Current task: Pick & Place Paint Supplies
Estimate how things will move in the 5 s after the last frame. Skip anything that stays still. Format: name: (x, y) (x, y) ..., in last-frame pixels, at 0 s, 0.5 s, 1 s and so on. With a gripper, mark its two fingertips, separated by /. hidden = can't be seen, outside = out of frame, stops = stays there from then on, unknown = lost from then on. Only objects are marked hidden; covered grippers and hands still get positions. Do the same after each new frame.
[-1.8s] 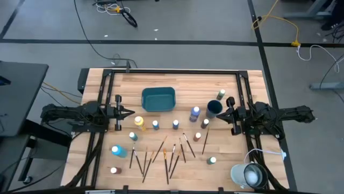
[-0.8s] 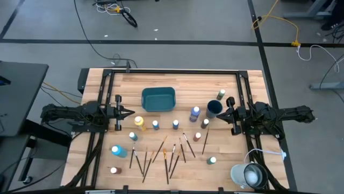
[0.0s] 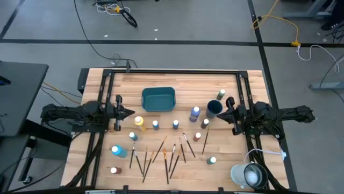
yellow paint bottle: (140, 123) (140, 123) (140, 123) (140, 123) (140, 123) (140, 123) (140, 123) (140, 123) (141, 120) (143, 112) (145, 103)
robot's left gripper: (135, 112)/(135, 113) (134, 112)/(134, 113) (130, 105)/(129, 111) (133, 106)/(131, 112) (140, 106)/(139, 113) (142, 109)/(141, 118) (145, 116)/(144, 124) (143, 116)/(143, 123) (144, 117)/(143, 122) (146, 111)/(146, 115) (146, 96)/(147, 101)
robot's right gripper: (217, 116)/(217, 116) (222, 110)/(222, 110) (228, 104)/(228, 100) (226, 105)/(227, 97) (218, 105)/(218, 97) (206, 105)/(206, 97) stops

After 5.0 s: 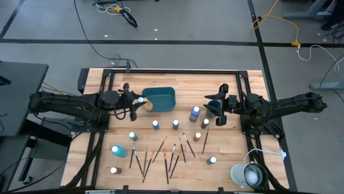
yellow paint bottle: (145, 103) (148, 97) stops
robot's left gripper: (146, 96)/(147, 101) (149, 90)/(151, 93) (149, 87)/(151, 90) (148, 87)/(150, 90) (148, 85)/(151, 88) (148, 83)/(152, 88) (147, 82)/(151, 88) (148, 98)/(148, 105) stops
robot's right gripper: (203, 104)/(204, 96) (202, 105)/(203, 97) (202, 105)/(203, 97) (202, 105)/(203, 97) (202, 105)/(203, 97) (202, 105)/(203, 97) (202, 106)/(203, 98) (201, 107)/(202, 99) (198, 108)/(199, 101) (191, 111)/(193, 102) (190, 111)/(192, 105)

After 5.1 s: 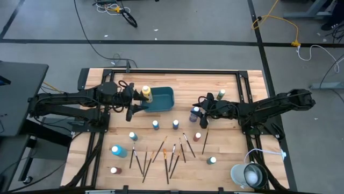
large blue paint bottle: (195, 114) (192, 113) (187, 105) (173, 101) (162, 97) (160, 96) (158, 94) stops
robot's left gripper: (149, 100)/(149, 107) (149, 100)/(149, 107) (149, 100)/(148, 107) (148, 99)/(148, 106) (148, 99)/(148, 106) (148, 99)/(148, 107) (148, 99)/(148, 107) (148, 99)/(148, 107) (148, 99)/(148, 107) (148, 108)/(146, 116) (142, 127)/(140, 134)
robot's right gripper: (191, 111)/(192, 105) (190, 108)/(191, 105) (183, 101)/(185, 97) (170, 98)/(171, 94) (156, 94)/(157, 90) (151, 92)/(153, 89) (153, 90)/(155, 86) (153, 91)/(155, 86) (153, 90)/(155, 84) (156, 96)/(158, 89) (158, 106)/(159, 99)

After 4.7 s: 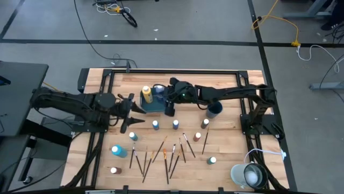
large turquoise paint bottle: (119, 151) (119, 151) (119, 151) (119, 151) (119, 151) (119, 151) (121, 150) (121, 150) (124, 148) (128, 137) (135, 123)
robot's left gripper: (146, 114)/(145, 121) (136, 139)/(132, 145) (128, 149)/(123, 155) (121, 143)/(116, 149) (122, 149)/(116, 154) (122, 151)/(117, 156) (124, 149)/(119, 154) (124, 149)/(119, 154) (124, 148)/(121, 152) (126, 138)/(123, 143) (135, 109)/(137, 114)
robot's right gripper: (157, 101)/(159, 94) (158, 107)/(159, 100) (158, 108)/(159, 101) (158, 108)/(158, 101) (157, 107)/(157, 100) (157, 107)/(157, 100) (157, 107)/(157, 100) (157, 107)/(157, 100) (156, 107)/(157, 99) (155, 106)/(156, 99) (162, 99)/(164, 92)

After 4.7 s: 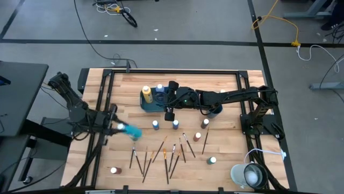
large turquoise paint bottle: (130, 130) (137, 119) (145, 107) (148, 102) stops
robot's left gripper: (129, 124)/(127, 130) (139, 100)/(141, 104) (148, 93)/(150, 96) (149, 94)/(152, 96) (149, 93)/(152, 96) (146, 91)/(152, 96) (145, 88)/(150, 94) stops
robot's right gripper: (156, 104)/(157, 96) (166, 99)/(168, 91) (167, 100)/(168, 92) (168, 101)/(169, 93) (168, 101)/(169, 93) (168, 103)/(169, 95) (173, 117)/(173, 110) (174, 124)/(173, 117) stops

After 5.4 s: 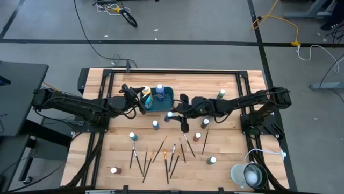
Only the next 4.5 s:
small dark blue paint bottle: (168, 117) (168, 97) stops
robot's left gripper: (145, 88)/(150, 94) (146, 87)/(151, 93) (146, 87)/(151, 93) (146, 87)/(151, 93) (146, 87)/(151, 93) (146, 87)/(151, 93) (146, 87)/(151, 93) (151, 93)/(155, 101) (155, 105)/(156, 113) (158, 117)/(159, 124)
robot's right gripper: (168, 116)/(168, 111) (167, 96)/(168, 91) (167, 93)/(169, 89) (167, 94)/(169, 91) (168, 94)/(170, 90) (168, 95)/(170, 90) (168, 96)/(170, 90) (168, 101)/(169, 94) (171, 123)/(171, 116) (172, 127)/(171, 120)

